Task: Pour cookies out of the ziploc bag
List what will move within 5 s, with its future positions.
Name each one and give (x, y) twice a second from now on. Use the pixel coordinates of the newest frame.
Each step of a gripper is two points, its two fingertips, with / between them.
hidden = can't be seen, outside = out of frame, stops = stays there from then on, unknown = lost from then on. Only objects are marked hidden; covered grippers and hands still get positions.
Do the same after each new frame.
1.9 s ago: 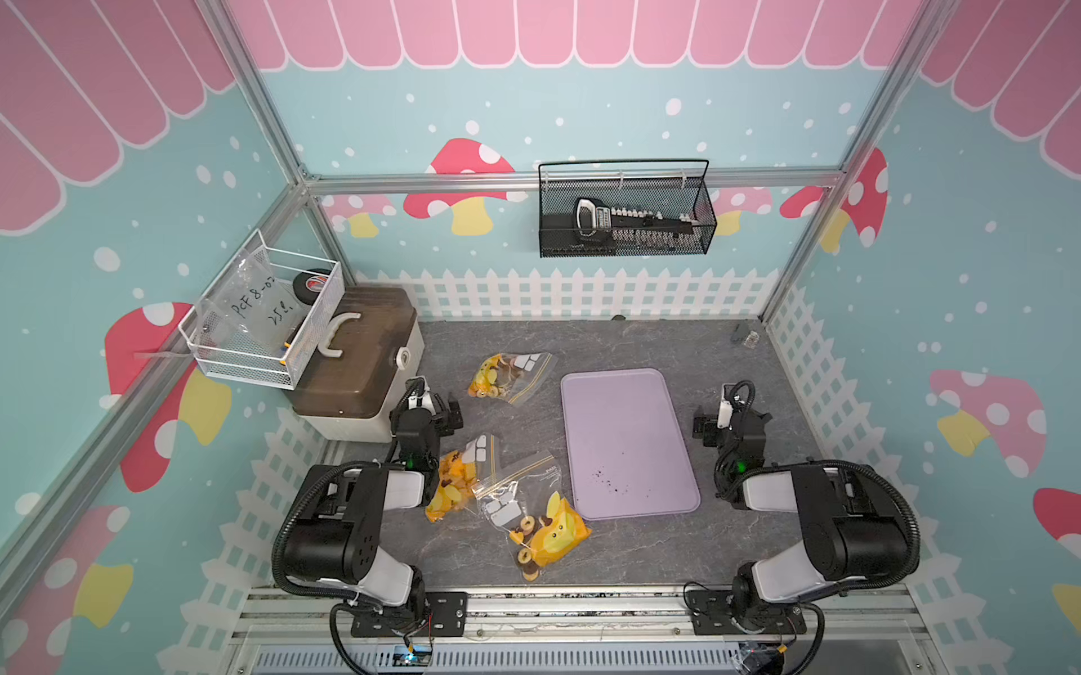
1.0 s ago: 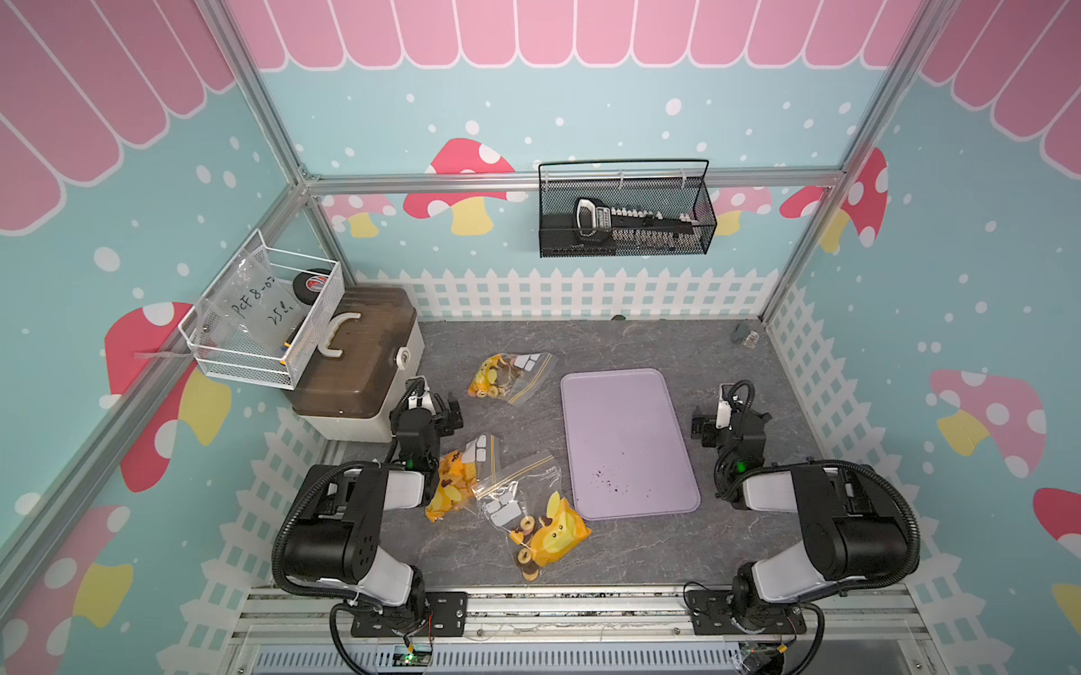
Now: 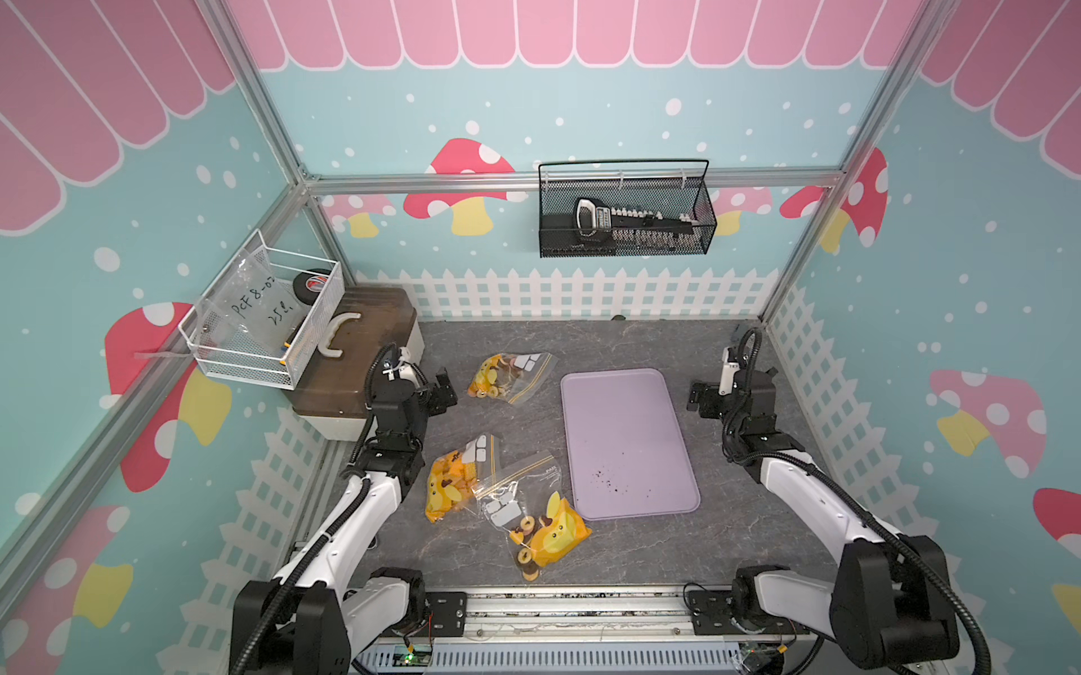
ziploc bag of cookies with yellow print: (463, 478) (463, 478) (463, 478) (463, 478) (463, 478) (463, 478) (463, 461) (467, 432) (479, 426) stops
robot's left gripper: (401, 381)/(444, 370) (399, 412)/(441, 393) (437, 448)/(476, 436) (456, 462)/(492, 456) (467, 465)/(487, 462) (476, 463)/(477, 463) (460, 425)/(460, 425) (453, 406)/(454, 406) (453, 414)/(495, 409) (420, 418)/(464, 406) (420, 425)/(463, 412)
robot's right gripper: (692, 381)/(736, 384) (658, 409)/(701, 403) (631, 442)/(668, 431) (617, 449)/(652, 436) (616, 449)/(651, 436) (616, 448)/(651, 435) (604, 441)/(638, 426) (579, 437)/(610, 419) (558, 443)/(586, 426) (524, 426)/(544, 418) (510, 433)/(522, 429)

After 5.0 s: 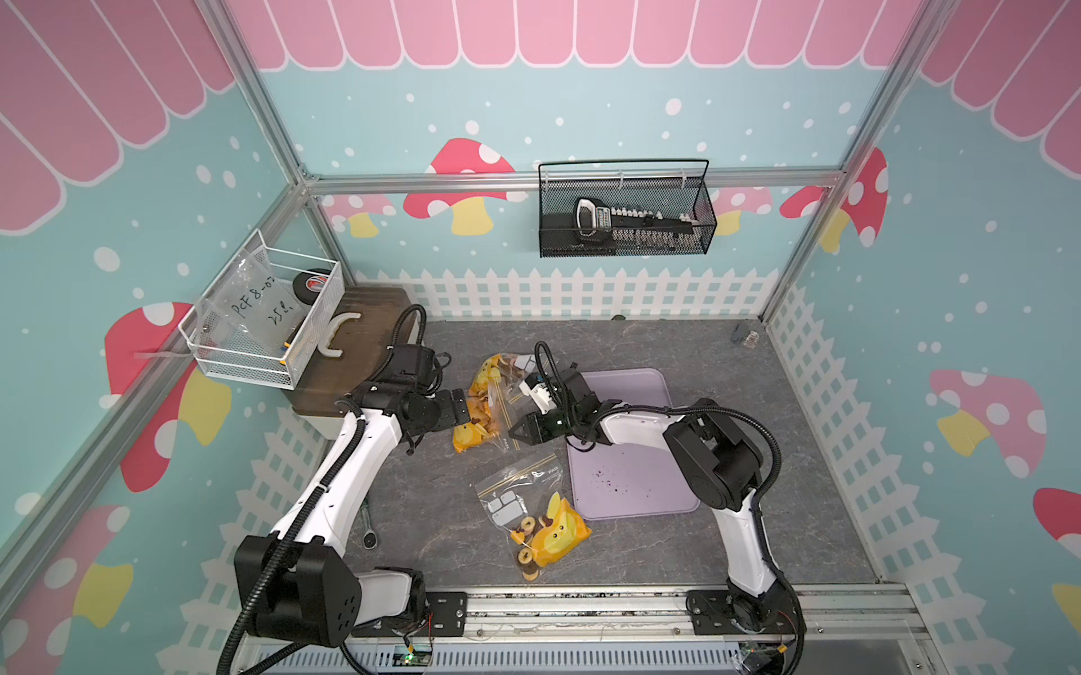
robot's left gripper: (420, 425)/(463, 412) (435, 427)/(476, 412) (464, 426)/(500, 412) (479, 425)/(507, 415) (491, 421)/(504, 415) (500, 423)/(503, 421) (492, 417)/(496, 416) (462, 419)/(483, 411) (467, 421)/(490, 411) (491, 428)/(515, 418) (488, 429)/(513, 418)
robot's right gripper: (510, 433)/(522, 429) (511, 434)/(515, 433) (512, 431)/(513, 431) (513, 433)/(514, 432) (516, 436)/(517, 435) (517, 436)/(518, 436) (517, 436)/(520, 434) (495, 410)/(504, 404) (505, 409)/(506, 409) (512, 411)/(513, 411) (516, 405)/(517, 405)

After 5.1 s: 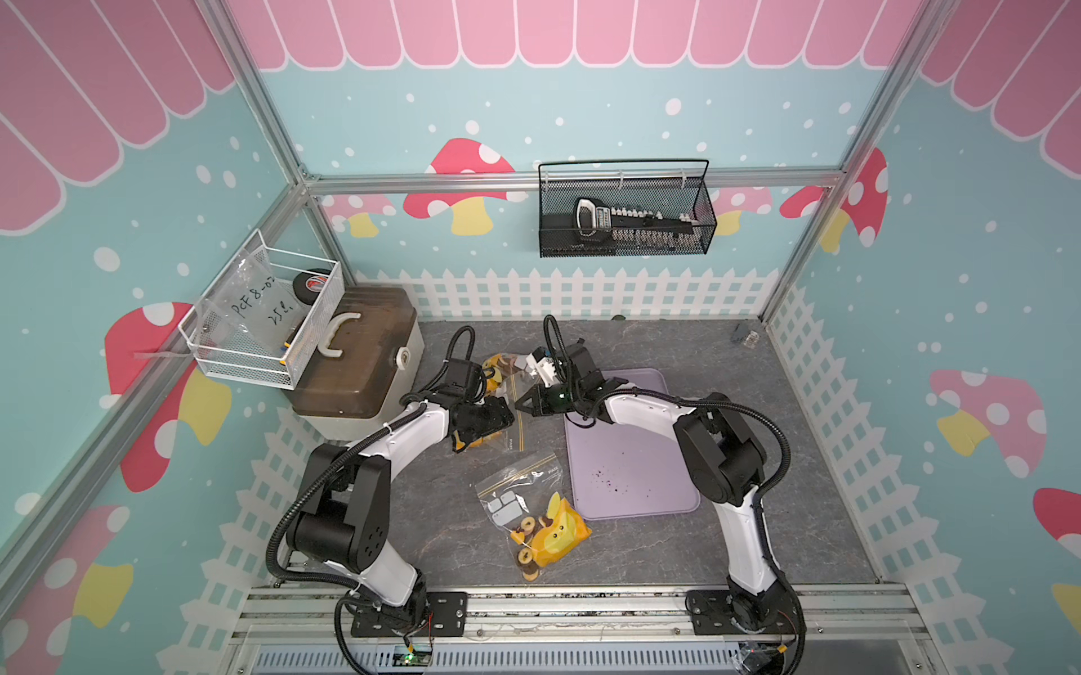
ziploc bag of cookies with yellow print: (490, 422) (498, 424) (500, 425) (503, 426) (507, 426) (510, 427) (511, 427) (511, 427) (513, 424) stops
robot's left gripper: (488, 429)/(513, 418) (495, 431)/(518, 422) (507, 429)/(508, 429) (497, 411)/(518, 417) (494, 400)/(526, 422) (511, 408)/(534, 432) (524, 416)/(526, 418) (520, 414)/(520, 415) (510, 407)/(510, 407) (516, 409)/(516, 409) (518, 413)/(519, 414)
robot's right gripper: (516, 405)/(517, 405) (514, 401)/(515, 401) (519, 401)/(520, 401) (529, 390)/(530, 390) (528, 389)/(529, 389) (528, 388)/(529, 388) (529, 392)/(529, 392) (537, 391)/(541, 394) (551, 388)/(561, 390) (529, 401)/(535, 398) (515, 404)/(518, 402)

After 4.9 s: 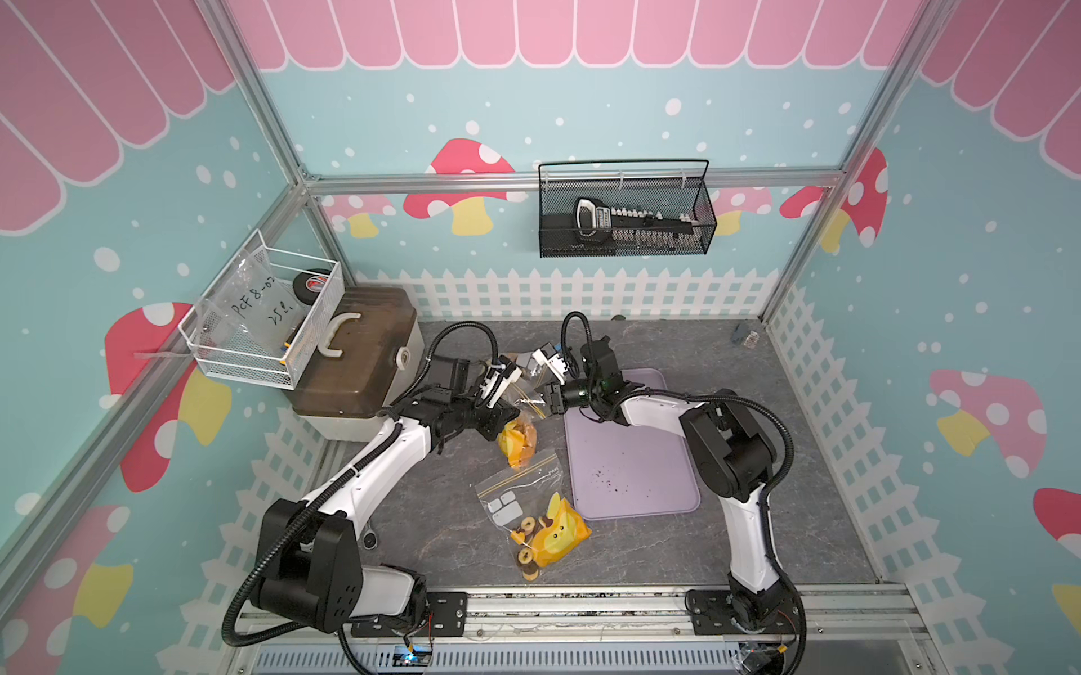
robot's left gripper: (517, 412)/(519, 413) (515, 418)/(516, 418) (508, 420)/(516, 426) (509, 424)/(527, 439) (523, 432)/(538, 445) (528, 431)/(540, 442) (534, 436)/(535, 437) (513, 420)/(513, 420) (499, 416)/(500, 417) stops
robot's right gripper: (517, 404)/(521, 401) (513, 403)/(514, 403) (532, 415)/(533, 415) (536, 425)/(538, 424) (551, 428)/(553, 427) (552, 429)/(555, 428) (553, 429)/(555, 428) (543, 413)/(549, 411) (526, 413)/(531, 407) (519, 423)/(524, 414) (510, 425)/(514, 415)

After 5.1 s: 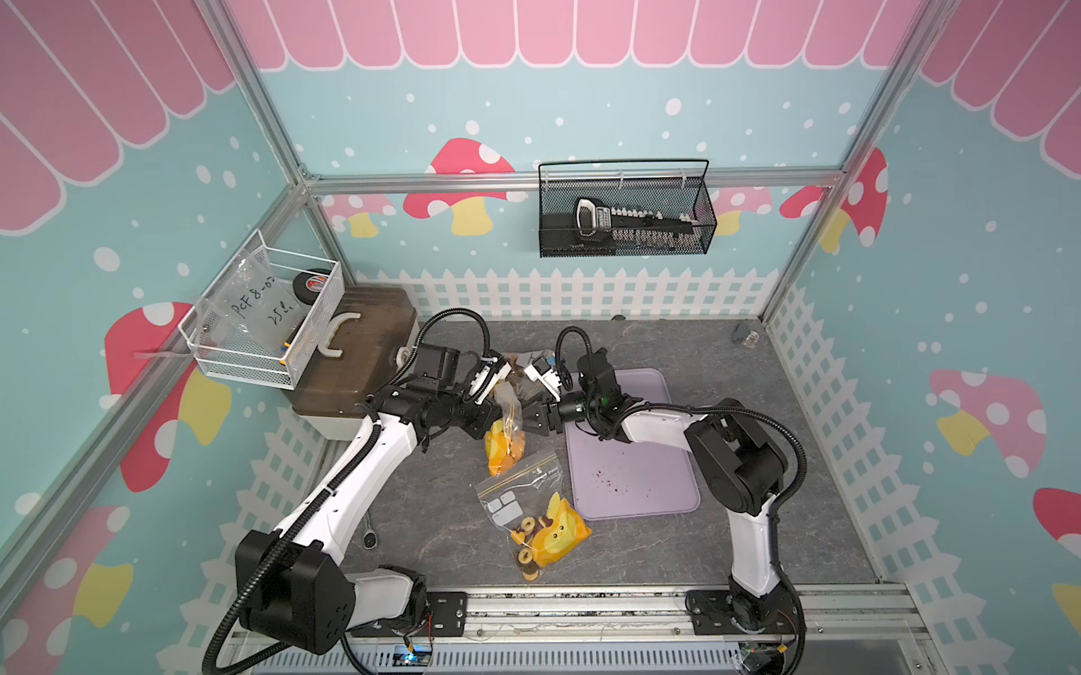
robot's left gripper: (503, 413)/(503, 413) (501, 409)/(502, 410) (495, 415)/(496, 416) (490, 422)/(491, 423) (492, 422)/(493, 422) (493, 429)/(494, 429) (493, 431)/(493, 431) (491, 442)/(491, 442) (489, 441)/(489, 442) (487, 441)/(488, 441) (476, 423)/(488, 428)
robot's right gripper: (509, 424)/(512, 415) (509, 418)/(510, 417) (519, 408)/(520, 407) (535, 403)/(535, 403) (522, 424)/(527, 420) (513, 434)/(518, 430) (505, 430)/(508, 425) (498, 431)/(500, 426) (494, 434)/(495, 431) (494, 429)/(494, 429) (501, 432)/(503, 428)

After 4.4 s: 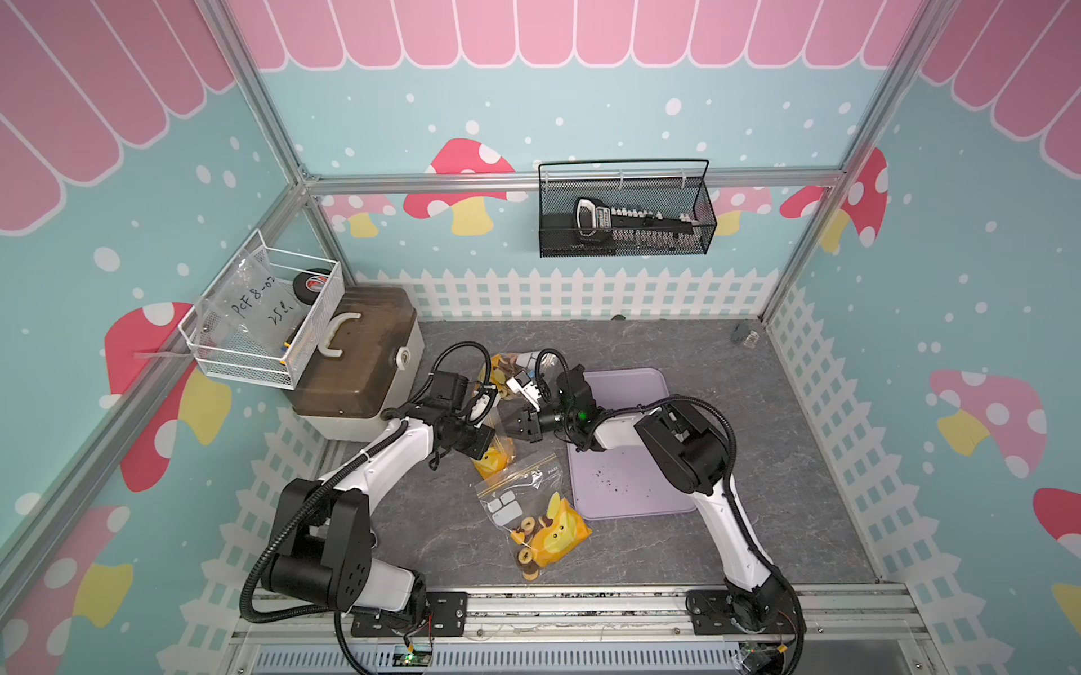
ziploc bag of cookies with yellow print: (493, 444) (493, 444) (493, 444) (493, 443) (493, 442) (495, 438) (508, 431) (521, 428) stops
robot's left gripper: (488, 441)/(488, 441) (482, 428)/(485, 429) (471, 420)/(493, 431) (491, 422)/(508, 431) (506, 426)/(506, 427) (498, 422)/(498, 423) (509, 414)/(510, 414) (519, 423)/(519, 423) stops
robot's right gripper: (493, 430)/(494, 430) (501, 433)/(503, 429) (502, 429)/(506, 425) (508, 423)/(511, 419) (512, 421)/(516, 417) (514, 426)/(519, 418) (515, 429)/(519, 418) (524, 419)/(529, 407) (519, 417)/(526, 408) (508, 428)/(517, 413) (543, 419)/(555, 404)

